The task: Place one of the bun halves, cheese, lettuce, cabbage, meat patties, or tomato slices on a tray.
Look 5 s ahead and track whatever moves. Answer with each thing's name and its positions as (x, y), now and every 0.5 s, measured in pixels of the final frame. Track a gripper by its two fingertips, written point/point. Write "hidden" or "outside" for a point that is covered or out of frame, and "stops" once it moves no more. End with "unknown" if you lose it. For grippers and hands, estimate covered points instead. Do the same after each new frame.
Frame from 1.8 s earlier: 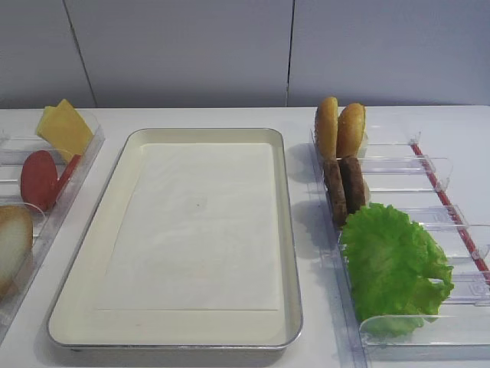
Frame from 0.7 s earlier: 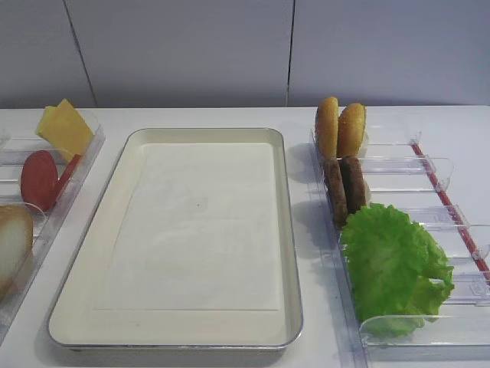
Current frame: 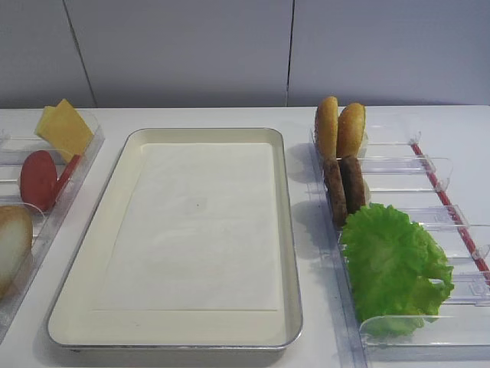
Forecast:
toasted bun half: (3, 252) (3, 252) (3, 252) (3, 252) (3, 252) (3, 252) (3, 252) (3, 252) (3, 241) (3, 211) (85, 202)
robot's left gripper: outside outside outside/(10, 211) outside/(17, 217) outside/(14, 216) outside/(24, 221) outside/(24, 230) outside/(2, 225) outside outside (56, 158)/(69, 154)

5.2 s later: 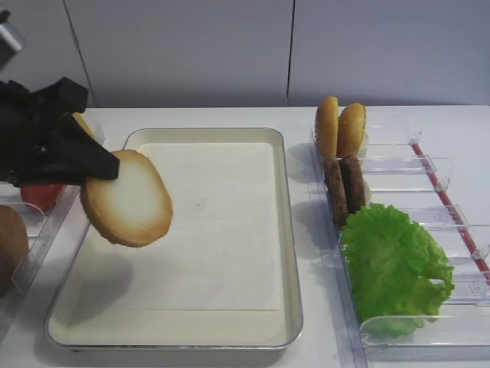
toasted bun half: (126, 198) (187, 239) (188, 239) (183, 243) (178, 251) (175, 258) stops
robot's left gripper: (105, 174)/(115, 169) (175, 220)/(185, 215) (173, 220)/(182, 215) (166, 224)/(192, 212) (152, 238)/(188, 226) (145, 242)/(183, 234) (136, 230)/(172, 228) (48, 156)/(93, 162) outside outside outside

